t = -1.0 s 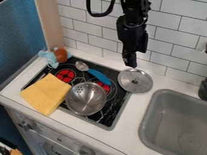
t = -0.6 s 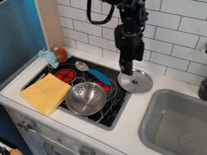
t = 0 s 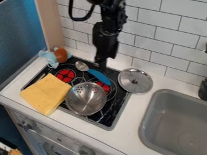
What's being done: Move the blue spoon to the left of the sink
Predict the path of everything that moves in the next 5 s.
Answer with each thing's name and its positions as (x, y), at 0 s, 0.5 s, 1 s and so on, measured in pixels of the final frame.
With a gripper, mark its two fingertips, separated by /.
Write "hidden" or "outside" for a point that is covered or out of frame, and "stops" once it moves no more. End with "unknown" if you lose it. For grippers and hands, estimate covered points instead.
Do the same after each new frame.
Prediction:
blue-handled spoon: (94, 73) (94, 73) (94, 73) (95, 73) (98, 72) (100, 69) (110, 66) (120, 80) (123, 105) (126, 119) (129, 119)
black robot gripper: (98, 68)/(104, 69) (75, 71)/(82, 68) (79, 77)/(89, 68) (85, 77)/(95, 69) (89, 76)/(97, 69) (92, 72)/(100, 66) (103, 67)/(111, 62) (114, 80)/(124, 78) (117, 102)/(130, 104) (122, 117)/(134, 120) (124, 117)/(137, 119)

